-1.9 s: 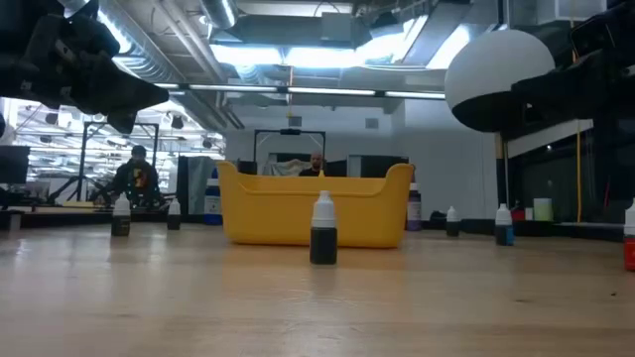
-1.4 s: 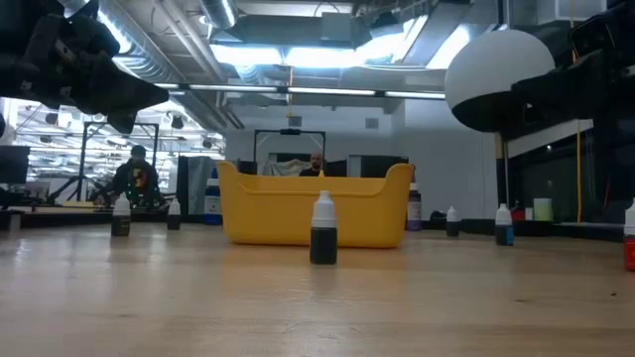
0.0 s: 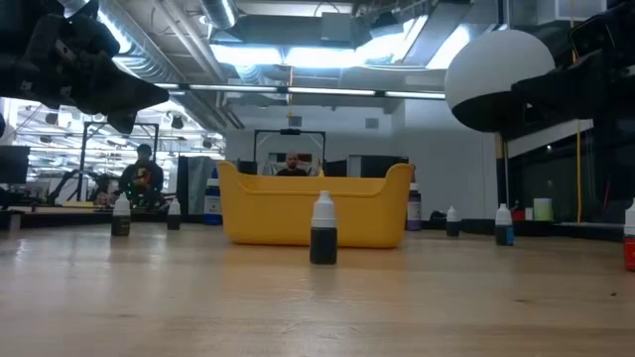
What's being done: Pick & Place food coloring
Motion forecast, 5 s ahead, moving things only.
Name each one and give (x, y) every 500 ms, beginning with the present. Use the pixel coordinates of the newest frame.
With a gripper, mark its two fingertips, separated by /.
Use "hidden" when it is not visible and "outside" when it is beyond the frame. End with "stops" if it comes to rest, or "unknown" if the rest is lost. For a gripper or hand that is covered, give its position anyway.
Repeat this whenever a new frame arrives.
robot's left gripper: (169, 97)/(168, 96) (169, 97)/(168, 96) (169, 97)/(168, 96) (169, 97)/(168, 96) (173, 84)/(173, 83) (175, 38)/(175, 37) (180, 11)/(181, 10) (220, 36)/(220, 35) (211, 103)/(212, 101) (207, 153)/(211, 150) (211, 181)/(216, 178)
robot's right gripper: (516, 90)/(513, 91) (516, 89)/(513, 91) (516, 89)/(513, 91) (516, 89)/(513, 92) (514, 90)/(511, 94) (499, 51)/(497, 55) (492, 35)/(491, 38) (458, 22)/(458, 24) (462, 24)/(462, 27) stops

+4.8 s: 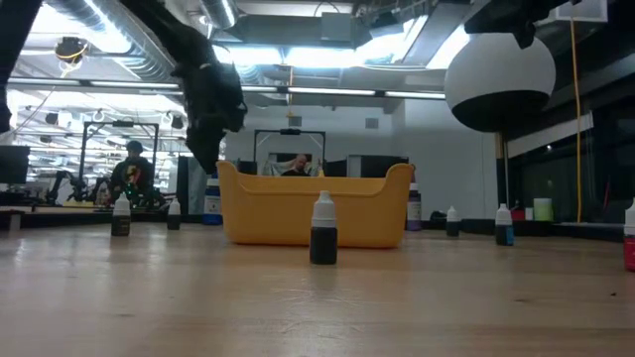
large blue food coloring bottle: (213, 198) (213, 198) (213, 198) (222, 162) (236, 111) (250, 60) (263, 39) (271, 125) (267, 166) (270, 181) (269, 181)
robot's left gripper: (211, 173)/(215, 170) (216, 183)/(220, 182) (215, 183)/(217, 182) (226, 140)/(228, 137) (246, 35)/(248, 28) outside (268, 22)/(264, 11) (274, 110)/(272, 103) (272, 147)/(271, 143) (275, 159)/(274, 155) (275, 160)/(274, 155)

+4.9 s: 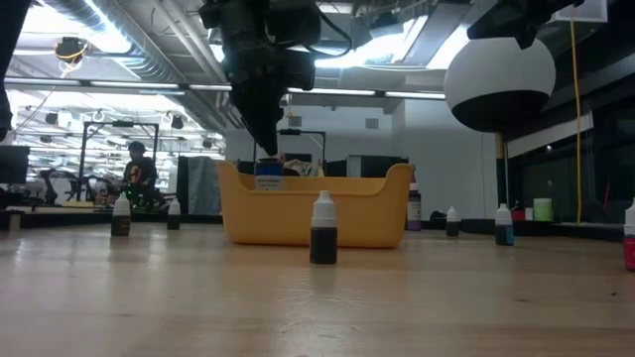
small dark dropper bottle: (174, 214) (174, 214) (174, 214) (174, 214) (174, 214) (174, 214) (174, 214) (174, 214) (175, 212) (198, 181) (274, 62)
robot's left gripper: (275, 160)/(274, 155) (275, 159)/(274, 155) (278, 149)/(277, 144) (248, 92)/(245, 87) (191, 132)/(191, 129) (176, 179)/(179, 180) (177, 202)/(179, 205) (178, 215)/(179, 218) (178, 215)/(178, 217) (200, 186)/(201, 186) (276, 61)/(276, 58)
robot's right gripper: (467, 35)/(467, 37) (467, 35)/(467, 37) (467, 36)/(467, 38) (471, 43)/(471, 45) (474, 48)/(474, 50) stops

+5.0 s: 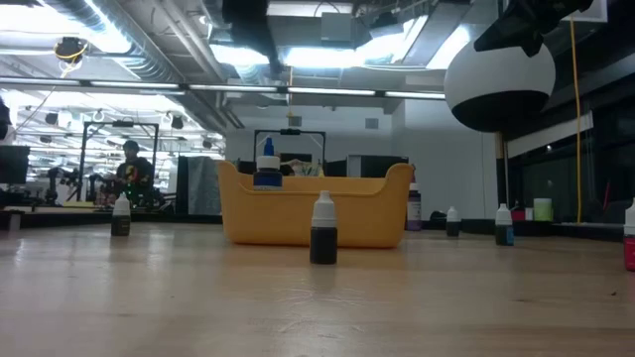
small dark dropper bottle: (274, 62) (316, 87) (346, 138) (359, 165) (365, 186) hidden hidden hidden hidden hidden hidden
robot's left gripper: (276, 61)/(276, 58) (319, 74)/(317, 70) (349, 142)/(349, 140) (362, 166)/(362, 165) (366, 184)/(366, 184) (363, 203)/(363, 203) (360, 216)/(360, 217) (360, 216)/(360, 216) (360, 209)/(360, 209) (346, 118)/(345, 115) (245, 75)/(243, 70)
robot's right gripper: (474, 48)/(474, 50) (475, 49)/(475, 51) (475, 49)/(475, 51) (477, 51)/(477, 53) (478, 53)/(477, 54) (478, 53)/(477, 54) (478, 53)/(477, 54) (478, 53)/(478, 54) (482, 59)/(482, 60) stops

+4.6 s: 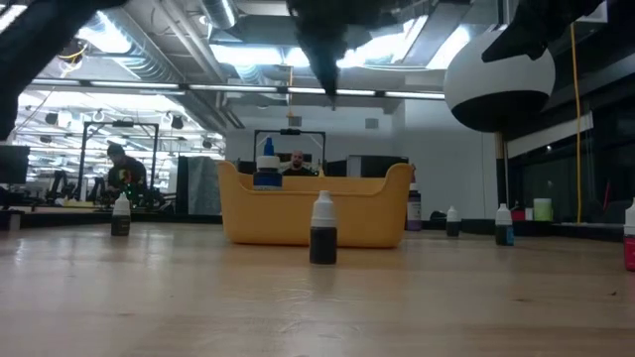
small brown-labeled dropper bottle: (121, 215) (121, 215) (121, 215) (121, 215) (121, 215) (121, 215) (128, 199) (144, 160) (161, 120) (190, 79) (237, 38)
robot's left gripper: (332, 97)/(330, 94) (219, 82)/(216, 77) (132, 115)/(125, 109) (131, 158)/(117, 153) (135, 189)/(124, 189) (135, 213)/(123, 216) (130, 215)/(125, 217) (130, 215)/(126, 216) (147, 175)/(143, 174) (191, 70)/(189, 66) (240, 42)/(238, 37)

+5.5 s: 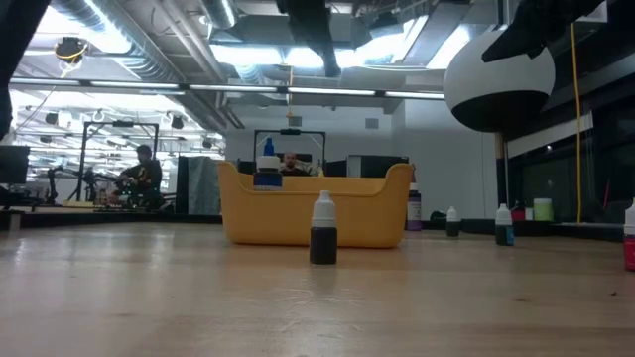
small brown-labeled dropper bottle: (329, 58) (344, 116) (349, 142) (354, 168) (359, 194) hidden hidden hidden hidden hidden hidden
robot's left gripper: (329, 60)/(329, 56) (346, 118)/(345, 115) (358, 138)/(358, 136) (359, 174)/(358, 174) (361, 199)/(360, 199) (361, 215)/(360, 215) (361, 216)/(360, 217) (362, 216)/(360, 216) (355, 208)/(353, 208) (359, 141)/(356, 138) (322, 43)/(319, 38)

